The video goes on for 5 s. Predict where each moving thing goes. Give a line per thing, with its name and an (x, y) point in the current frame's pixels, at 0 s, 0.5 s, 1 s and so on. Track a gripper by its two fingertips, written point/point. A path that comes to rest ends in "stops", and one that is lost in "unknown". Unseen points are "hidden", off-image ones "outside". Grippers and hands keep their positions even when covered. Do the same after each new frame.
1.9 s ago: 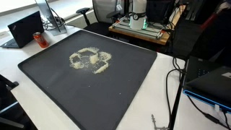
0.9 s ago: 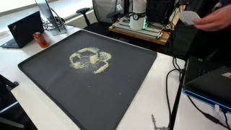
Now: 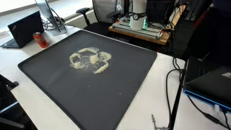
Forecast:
white plastic scraper: hidden hidden hidden hidden hidden hidden hidden (96, 21) (89, 41) (91, 49) (96, 52)
gripper: outside outside outside outside outside (102, 4)/(103, 4) (102, 3)/(102, 3) (98, 21)/(98, 22) (93, 40)/(93, 40) (95, 48)/(95, 48) (100, 50)/(101, 50)

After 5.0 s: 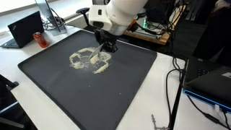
white plastic scraper: (96, 52) (102, 54) (105, 57) (108, 58) (109, 51) (99, 45) (90, 39) (83, 35) (80, 34) (76, 34) (73, 35)
gripper: (100, 50)/(101, 50) (104, 52)/(104, 52) (106, 54)/(106, 55) (107, 55)/(107, 55) (106, 48)/(107, 49) (101, 40)/(102, 41) (92, 37)/(93, 37) (87, 34)/(87, 34) (85, 33)/(85, 33) (82, 35)/(82, 35) (79, 36)/(79, 36)

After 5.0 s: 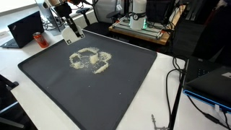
white plastic scraper: (73, 35) (72, 36) (71, 37) (66, 36) (63, 34) (63, 35) (64, 36) (67, 37) (72, 37) (72, 36) (62, 30)
gripper: (79, 36)/(79, 36) (78, 38)/(78, 38) (76, 40)/(76, 40) (71, 39)/(71, 39) (68, 37)/(68, 37) (68, 38)/(67, 38) (68, 40)/(68, 40) (72, 40)/(71, 40) (77, 40)/(77, 40) (78, 39)/(78, 39) (69, 35)/(69, 35)

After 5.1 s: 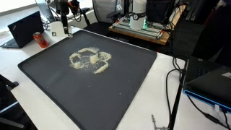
white plastic scraper: (60, 30) (54, 27) (54, 28) (56, 31) (61, 40) (66, 45) (68, 47) (69, 49) (69, 51) (68, 53) (70, 53)
gripper: (67, 34)/(67, 34) (61, 32)/(61, 32) (59, 32)/(59, 32) (60, 35)/(61, 35) (64, 42)/(65, 42) (69, 46)/(69, 46) (71, 47)/(71, 47) (71, 48)/(72, 48) (71, 50)/(72, 50) (70, 52)/(71, 52) (71, 52)/(71, 52)

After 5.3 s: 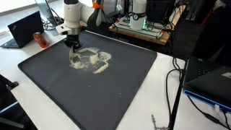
white plastic scraper: (71, 53) (82, 53) (91, 52) (96, 48) (94, 40) (92, 32) (91, 25) (100, 27) (101, 28) (112, 33) (123, 40)
gripper: (73, 52)/(74, 52) (81, 51)/(82, 51) (91, 51)/(92, 51) (96, 49)/(96, 49) (87, 41)/(88, 41) (85, 33)/(86, 33) (89, 28)/(90, 28) (97, 29)/(98, 29) (97, 29)/(98, 29) (107, 33)/(107, 33) (117, 39)/(118, 39)

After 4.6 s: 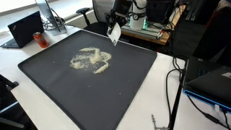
white plastic scraper: (114, 34) (125, 41) (129, 44) (130, 42) (130, 41) (133, 43) (125, 46) (107, 46) (90, 45) (81, 42) (77, 40)
gripper: (110, 34)/(110, 34) (119, 40)/(119, 40) (123, 42)/(123, 42) (124, 41)/(124, 40) (123, 39)/(124, 38) (127, 41)/(127, 40) (121, 45)/(122, 45) (104, 47)/(105, 47) (90, 46)/(90, 46) (83, 42)/(83, 42) (79, 39)/(80, 39)

